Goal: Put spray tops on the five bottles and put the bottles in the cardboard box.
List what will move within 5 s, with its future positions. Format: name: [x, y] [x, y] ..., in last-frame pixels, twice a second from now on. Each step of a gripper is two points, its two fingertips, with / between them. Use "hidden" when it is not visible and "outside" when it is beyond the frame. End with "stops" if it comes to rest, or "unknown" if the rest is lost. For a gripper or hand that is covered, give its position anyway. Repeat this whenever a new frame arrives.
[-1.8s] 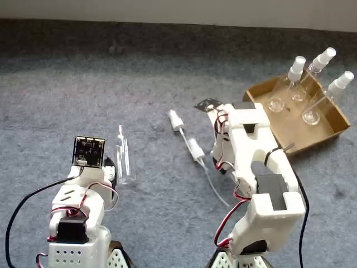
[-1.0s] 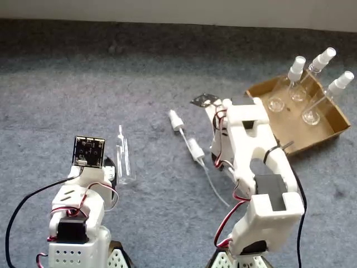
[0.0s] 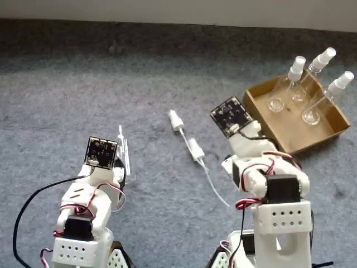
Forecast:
white spray top with tube: [180, 131] [180, 131] [180, 131] [180, 131] [180, 131] [180, 131] [180, 131] [180, 131] [177, 132] [180, 131] [174, 135]
left gripper: [110, 156]/[117, 157] [115, 156]/[123, 157] [121, 156]/[128, 158] [122, 150]/[130, 152] [134, 138]/[145, 141] [151, 122]/[169, 123] [159, 114]/[181, 112] [163, 115]/[183, 115] [163, 119]/[181, 118] [166, 121]/[185, 119] [166, 125]/[179, 125]
right gripper: [233, 162]/[262, 148] [231, 160]/[262, 150] [228, 157]/[261, 153] [228, 156]/[263, 154] [230, 146]/[265, 146] [234, 142]/[267, 143] stops

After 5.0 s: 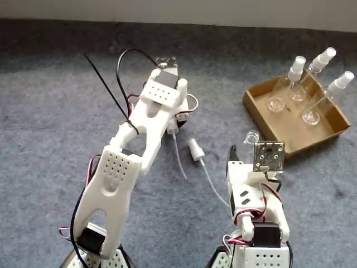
clear plastic bottle: [248, 154] [248, 153] [248, 149] [229, 143] [220, 145] [212, 147] [205, 148] [209, 147] [213, 146] stops
white spray top with tube: [174, 135] [175, 135] [180, 115] [182, 100] [181, 106] [181, 111] [182, 112] [188, 94] [194, 75] [203, 82] [204, 85]
left gripper: [166, 125]/[179, 125] [168, 127]/[180, 127] [173, 103]/[186, 103] [179, 82]/[194, 84] [177, 88]/[196, 92] [175, 94]/[198, 100] [174, 96]/[200, 103] [178, 80]/[204, 87] [182, 64]/[209, 71] [191, 70]/[218, 79] [192, 73]/[218, 82]
right gripper: [234, 145]/[264, 145] [234, 142]/[264, 142] [234, 135]/[263, 136] [213, 129]/[241, 125] [203, 131]/[231, 125] [194, 134]/[222, 125] [188, 135]/[215, 125] [191, 134]/[219, 124] [195, 132]/[223, 123] stops

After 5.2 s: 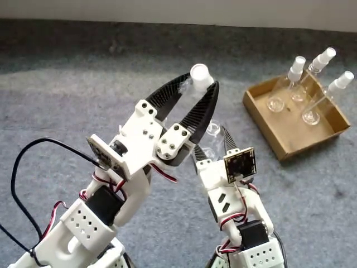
white spray top with tube: [203, 85] [207, 86] [211, 87] [211, 109] [213, 121] [212, 124] [211, 127] [211, 130] [210, 134] stops
left gripper: [191, 73]/[217, 81] [196, 74]/[221, 82] [200, 75]/[224, 83] [203, 97]/[222, 107] [207, 109]/[224, 119] [205, 112]/[222, 122] [204, 115]/[221, 125] [205, 118]/[221, 128] [206, 121]/[221, 131] stops

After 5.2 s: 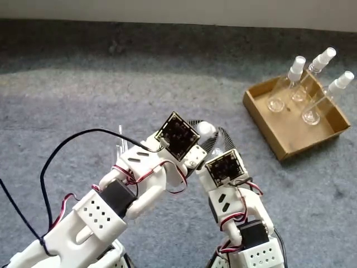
clear plastic bottle: [213, 147] [213, 147] [213, 147] [213, 147] [214, 147] [220, 146] [240, 144] [265, 138] [273, 124] [290, 110] [290, 105]
white spray top with tube: [207, 133] [207, 133] [206, 131] [205, 130] [206, 130] [214, 128] [237, 124] [265, 118] [275, 101] [294, 88] [294, 84]
left gripper: [203, 121]/[218, 131] [202, 121]/[219, 133] [194, 120]/[215, 143] [187, 120]/[212, 151] [177, 126]/[202, 154] [145, 136]/[168, 148] [117, 144]/[126, 146] [108, 162]/[116, 164] [100, 162]/[108, 164] [102, 164]/[110, 165] [105, 171]/[113, 172]
right gripper: [195, 139]/[219, 127] [195, 139]/[219, 127] [195, 139]/[219, 127] [195, 139]/[219, 127] [197, 139]/[221, 127] [205, 137]/[230, 126] [224, 133]/[252, 127] [249, 130]/[280, 128] [258, 118]/[288, 117] [275, 103]/[304, 105] [278, 94]/[304, 98]

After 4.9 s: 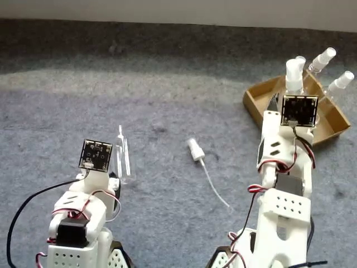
white spray top with tube: [293, 83] [300, 88] [300, 93] [300, 90] [301, 87] [302, 86] [302, 87] [303, 88] stops
left gripper: [105, 171]/[113, 172] [106, 173]/[113, 174] [106, 173]/[114, 174] [107, 173]/[114, 174] [108, 174]/[115, 175] [110, 176]/[117, 178] [110, 176]/[117, 178] [110, 176]/[117, 178] [110, 176]/[117, 178] [102, 173]/[109, 174] [91, 175]/[99, 175]
right gripper: [277, 93]/[303, 97] [282, 98]/[307, 102] [281, 101]/[305, 106] [281, 96]/[305, 102] [282, 93]/[306, 98] [283, 92]/[306, 98] [283, 94]/[310, 101] [283, 95]/[313, 104] [283, 99]/[315, 108] [285, 105]/[320, 114] [240, 107]/[277, 106]

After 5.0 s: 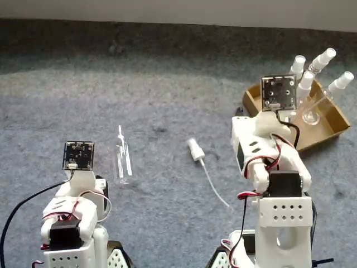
clear plastic bottle: [124, 157] [124, 157] [124, 157] [124, 157] [124, 157] [123, 158] [125, 160] [145, 155] [185, 137] [228, 134] [252, 151]
left gripper: [91, 175]/[99, 175] [72, 170]/[80, 169] [54, 164]/[62, 162] [45, 162]/[53, 160] [43, 163]/[51, 161] [49, 161]/[57, 158] stops
right gripper: [240, 107]/[277, 106] [197, 122]/[229, 116] [154, 137]/[181, 126] [126, 140]/[153, 130] [109, 134]/[138, 130] [107, 149]/[135, 146] [113, 155]/[136, 153] [131, 148]/[154, 145] [167, 127]/[192, 123] [208, 125]/[234, 117] [229, 150]/[254, 139]

